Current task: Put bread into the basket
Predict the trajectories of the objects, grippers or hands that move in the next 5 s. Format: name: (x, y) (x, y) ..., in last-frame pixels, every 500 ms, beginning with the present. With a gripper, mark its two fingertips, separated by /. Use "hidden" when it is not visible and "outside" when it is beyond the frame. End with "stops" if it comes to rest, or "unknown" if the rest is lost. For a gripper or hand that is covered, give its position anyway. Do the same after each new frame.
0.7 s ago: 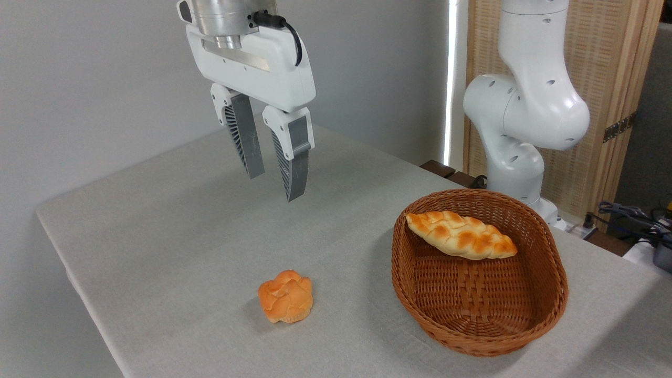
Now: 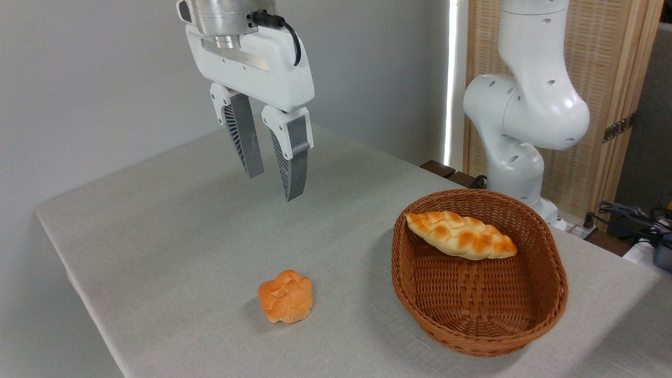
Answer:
round orange bread roll: (286, 297) (286, 297) (286, 297) (286, 297) (286, 297) (285, 295) (283, 295) (307, 257) (392, 211) (452, 242) (463, 257)
robot gripper with gray fingers: (257, 175)/(295, 198) (262, 223)/(299, 248) (267, 265)/(302, 291) (272, 283)/(306, 308) (272, 283)/(306, 307) (272, 284)/(305, 306) (277, 287)/(300, 302) (306, 249)/(316, 256) (391, 204)/(398, 210) (452, 239)/(457, 246) (464, 257)/(469, 265)

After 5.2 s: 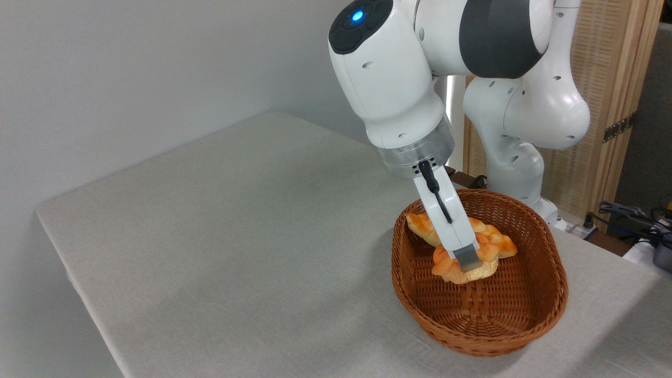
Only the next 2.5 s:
round orange bread roll: (465, 259) (482, 302) stops
robot gripper with gray fingers: (467, 259)/(472, 268) (425, 233)/(430, 266) (265, 162)/(299, 189) (253, 169)/(289, 195) stops

